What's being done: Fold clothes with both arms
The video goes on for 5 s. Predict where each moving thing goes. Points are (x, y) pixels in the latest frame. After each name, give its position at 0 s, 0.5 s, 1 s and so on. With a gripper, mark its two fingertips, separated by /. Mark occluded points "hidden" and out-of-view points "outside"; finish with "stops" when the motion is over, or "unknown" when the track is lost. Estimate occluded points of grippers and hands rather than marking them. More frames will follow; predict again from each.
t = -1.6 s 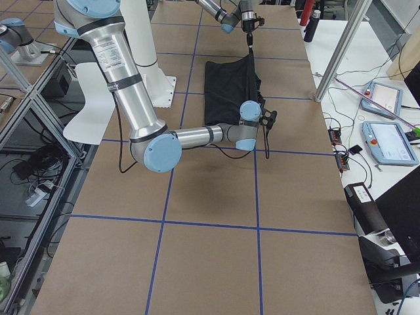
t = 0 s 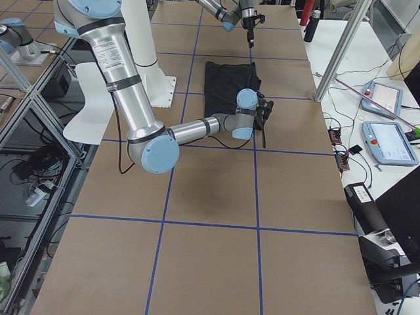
black garment: (233, 94) (233, 94) (233, 94) (233, 94) (233, 94) (232, 94) (229, 94) (219, 94) (210, 94) stops
robot's left gripper: (250, 49)/(251, 48) (250, 47)/(251, 45) (251, 46)/(252, 44) (251, 46)/(252, 44) (251, 46)/(252, 44) (251, 46)/(252, 44) (252, 44)/(253, 42) (252, 43)/(253, 41) (252, 43)/(253, 41) (241, 43)/(242, 41) (228, 52)/(230, 51)
robot's right gripper: (258, 101)/(252, 117) (233, 100)/(226, 114) (217, 110)/(210, 124) (213, 114)/(206, 127) (212, 117)/(206, 127) (211, 117)/(210, 118) (200, 104)/(199, 105) (172, 81)/(172, 82) (178, 75)/(170, 85) (206, 77)/(196, 90) (218, 78)/(209, 92)

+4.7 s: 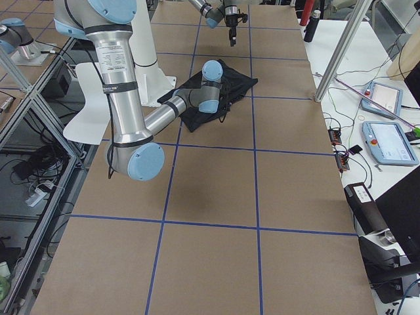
black garment: (208, 94) (208, 94) (208, 94) (208, 94) (208, 94) (208, 93) (212, 92) (219, 91) (234, 90) (240, 90) (243, 91)
robot's left gripper: (233, 46)/(235, 44) (226, 56)/(228, 55) (222, 59)/(224, 59) (219, 60)/(221, 61) (217, 63)/(218, 63) (217, 63)/(217, 63) (219, 62)/(220, 62) (240, 61)/(240, 61) (263, 66)/(263, 66) (278, 67)/(278, 67) (279, 61)/(283, 65)
robot's right gripper: (214, 77)/(204, 91) (219, 78)/(210, 92) (220, 78)/(210, 92) (220, 79)/(210, 93) (220, 79)/(210, 93) (220, 79)/(210, 93) (220, 79)/(211, 93) (220, 79)/(211, 93) (220, 79)/(211, 93) (221, 79)/(212, 93) (225, 83)/(217, 98)

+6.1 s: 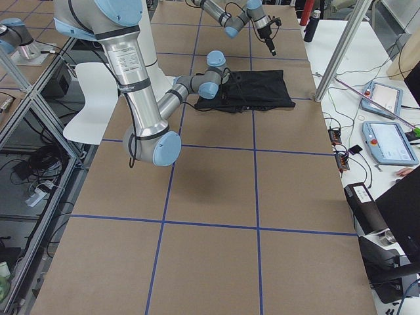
robot's right gripper: (228, 92)/(227, 104) (230, 96)/(231, 108) (231, 97)/(233, 106) (231, 99)/(233, 108) (230, 101)/(232, 110) (230, 102)/(232, 111) (232, 104)/(234, 110) (233, 104)/(234, 108) (233, 105)/(233, 106) (233, 105)/(234, 105) (235, 112)/(235, 113)

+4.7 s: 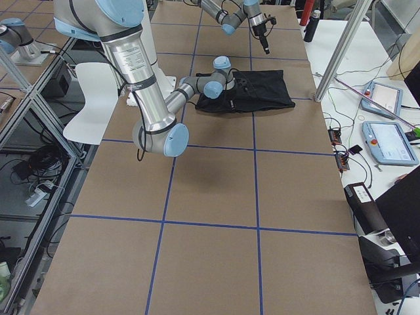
robot's right gripper: (234, 109)/(234, 109) (236, 113)/(236, 113) (238, 105)/(239, 110) (237, 92)/(239, 103) (230, 92)/(232, 102) (225, 97)/(228, 106) (229, 103)/(231, 112) (235, 108)/(238, 117) (239, 104)/(242, 113) (242, 95)/(246, 104) (246, 93)/(249, 103)

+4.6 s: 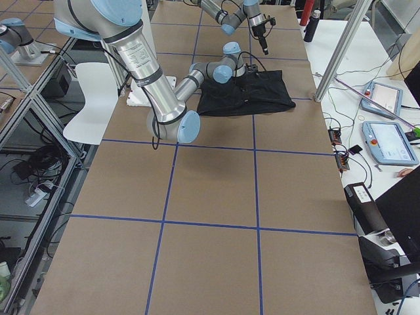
robot's right gripper: (243, 94)/(246, 103) (247, 94)/(250, 103) (250, 95)/(253, 104) (250, 98)/(253, 106) (250, 103)/(253, 112) (253, 109)/(256, 118) (256, 104)/(259, 114) (251, 98)/(254, 108) (246, 102)/(248, 108) (245, 106)/(246, 108) (246, 107)/(246, 107)

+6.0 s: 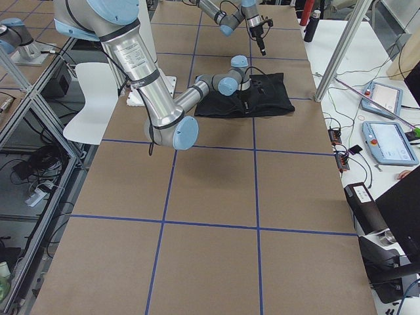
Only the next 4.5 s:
robot's right gripper: (246, 114)/(246, 114) (246, 107)/(248, 114) (247, 101)/(250, 111) (254, 100)/(257, 110) (264, 100)/(268, 110) (266, 102)/(269, 112) (263, 103)/(267, 112) (261, 105)/(265, 115) (264, 107)/(268, 117) (268, 111)/(273, 121)

